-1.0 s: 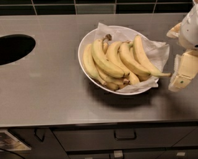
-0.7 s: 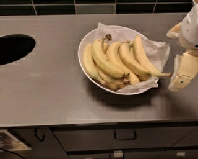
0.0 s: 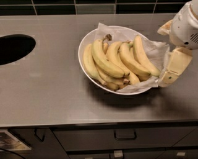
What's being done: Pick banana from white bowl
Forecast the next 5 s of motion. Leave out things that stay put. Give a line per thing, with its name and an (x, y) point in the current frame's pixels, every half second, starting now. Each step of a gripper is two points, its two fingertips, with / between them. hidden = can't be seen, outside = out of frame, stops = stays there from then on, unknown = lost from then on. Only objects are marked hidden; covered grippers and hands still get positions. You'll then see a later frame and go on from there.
robot gripper: (158, 32)/(159, 84) (153, 40)/(150, 76) (148, 46)/(145, 71) (142, 48)/(139, 69) (139, 48)/(136, 68) (139, 47)/(134, 69) (138, 46)/(132, 68) (137, 49)/(131, 68) (137, 51)/(131, 69) (137, 52)/(131, 70) (136, 54)/(131, 71)

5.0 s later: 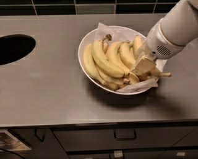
yellow banana: (132, 61) (132, 61) (132, 61) (132, 61) (131, 61) (130, 61) (135, 58) (142, 54) (149, 51) (151, 46) (149, 43)
robot gripper: (136, 54)/(131, 71) (136, 54)/(131, 71) (135, 55)/(130, 71) (134, 55)/(130, 71) (132, 56)/(129, 71) (132, 57)/(128, 71) (135, 54)/(132, 67) (140, 49)/(139, 61) (145, 44)/(145, 54) (149, 38)/(151, 48) (147, 34)/(151, 45)

